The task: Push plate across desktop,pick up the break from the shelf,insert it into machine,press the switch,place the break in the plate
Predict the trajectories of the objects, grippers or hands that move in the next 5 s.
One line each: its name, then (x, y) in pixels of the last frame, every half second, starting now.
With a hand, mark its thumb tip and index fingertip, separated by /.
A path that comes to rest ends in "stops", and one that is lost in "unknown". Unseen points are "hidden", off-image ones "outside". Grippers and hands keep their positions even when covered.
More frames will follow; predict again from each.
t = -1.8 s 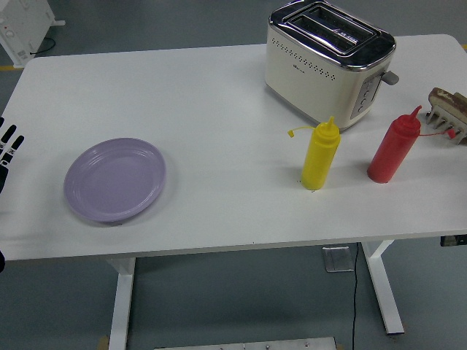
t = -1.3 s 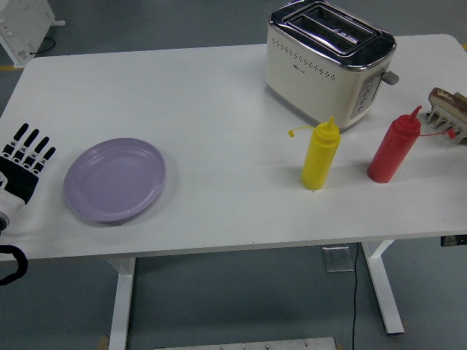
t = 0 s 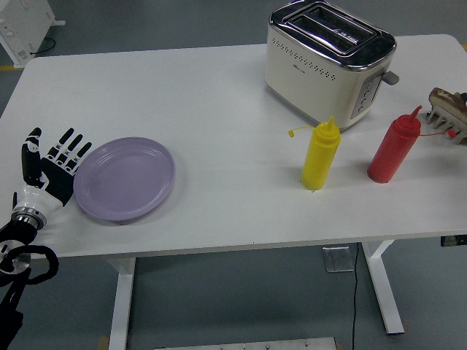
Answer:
purple plate: (124, 179) (153, 178) (181, 179) (203, 184) (217, 188) stops
slice of brown bread: (451, 108) (451, 108) (451, 108) (451, 108) (451, 104) (452, 90) (446, 49) (424, 12) (382, 2) (341, 4) (328, 10)
left robot hand: (38, 130)/(72, 130) (68, 124)/(102, 124) (97, 117)/(131, 118) (124, 113)/(157, 115) (141, 110)/(174, 113) (128, 102)/(163, 104) (67, 86)/(105, 83) (24, 84)/(59, 78) (0, 87)/(12, 79) (0, 99)/(0, 90) (0, 105)/(0, 95)
right robot hand: (462, 96)/(466, 67) (452, 105)/(466, 76) (446, 112)/(465, 82) (447, 111)/(457, 85) (454, 100)/(454, 83) (462, 73)/(463, 59) (464, 30)/(465, 18) (454, 1)/(458, 0) outside (348, 0)/(352, 0) (345, 0)/(350, 0)

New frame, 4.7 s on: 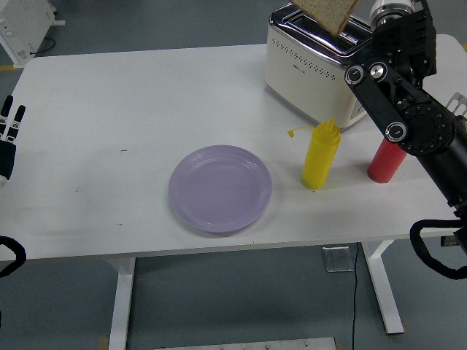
slice of brown bread: (328, 6) (327, 12) (336, 14) (335, 18) (331, 26) (328, 30) stops
right robot hand: (348, 0)/(352, 0) (343, 0)/(348, 0) (352, 0)/(356, 0) (344, 5)/(349, 0) (332, 9)/(342, 0) (360, 4)/(377, 0) outside outside (422, 22)/(423, 16) (409, 45)/(410, 38) (397, 60)/(397, 54)

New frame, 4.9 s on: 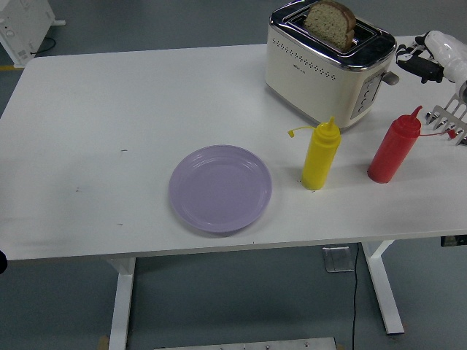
slice of brown bread: (328, 30) (328, 30) (327, 37) (326, 43) (327, 43) (328, 31) stops
gray toaster lever: (390, 78) (390, 78) (387, 86) (383, 93) (383, 92) (390, 79) (390, 79) (390, 79) (390, 79) hidden hidden
right robot hand: (398, 58)/(398, 52) (390, 69)/(390, 63) (385, 77)/(386, 72) (381, 85)/(381, 81) (386, 82)/(385, 78) (412, 50)/(418, 45) (410, 13)/(448, 1) (362, 9)/(390, 0) (317, 9)/(340, 0) (314, 22)/(338, 1) (314, 26)/(335, 4)

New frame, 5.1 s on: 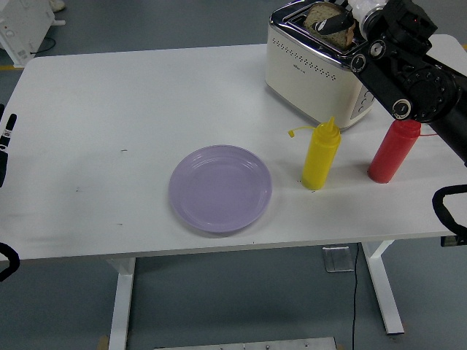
slice of brown bread: (328, 31) (328, 30) (331, 20) hidden hidden (243, 22) (209, 120) (207, 157) (213, 166) (214, 172) (216, 176)
right robot hand: (314, 26)/(334, 5) (323, 23)/(336, 9) (328, 8)/(338, 0) outside outside (230, 1)/(222, 0) (196, 92)/(190, 76) (196, 131)/(191, 115) (204, 139)/(200, 125) (203, 147)/(201, 133) (202, 150)/(201, 137)

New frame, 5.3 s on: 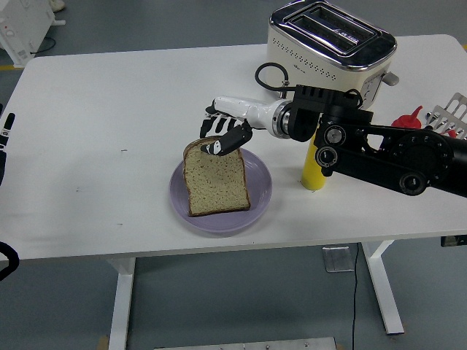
right robot hand: (202, 148)/(201, 136) (195, 87)/(197, 71) outside outside outside outside outside outside outside outside outside

